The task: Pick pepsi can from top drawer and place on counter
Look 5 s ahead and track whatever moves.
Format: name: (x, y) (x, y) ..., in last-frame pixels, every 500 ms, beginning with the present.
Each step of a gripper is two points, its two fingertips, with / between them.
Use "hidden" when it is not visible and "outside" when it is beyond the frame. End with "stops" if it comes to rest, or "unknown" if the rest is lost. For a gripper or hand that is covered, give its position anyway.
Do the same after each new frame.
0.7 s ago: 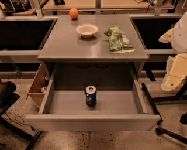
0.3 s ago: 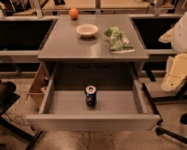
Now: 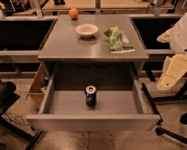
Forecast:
white gripper with yellow fingers: (160, 88)/(158, 39) (133, 101)/(133, 60) (106, 102)/(111, 67) (86, 97)/(96, 66) (79, 93)/(92, 64) (79, 98)/(91, 68) (79, 103)/(90, 71) (82, 108)/(91, 76) (85, 107)/(94, 76) (87, 103)/(96, 77) (87, 99)/(94, 79)

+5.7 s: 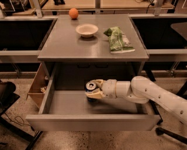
blue pepsi can: (91, 92) (85, 68) (78, 44) (63, 20) (60, 19) (62, 29) (60, 42) stops
white gripper with yellow fingers: (86, 94)/(91, 82) (78, 69)/(83, 55) (70, 44)/(76, 28) (54, 19)/(62, 7) (51, 16)/(59, 7) (53, 26)/(60, 18) (52, 40)/(59, 31) (52, 40)/(59, 31) (52, 40)/(59, 32) (51, 41)/(62, 28) (50, 33)/(64, 16)

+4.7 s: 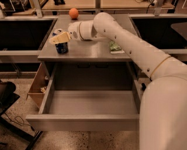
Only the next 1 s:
white gripper with yellow fingers: (50, 41)/(64, 25) (51, 28)/(65, 12) (54, 13)/(68, 0)

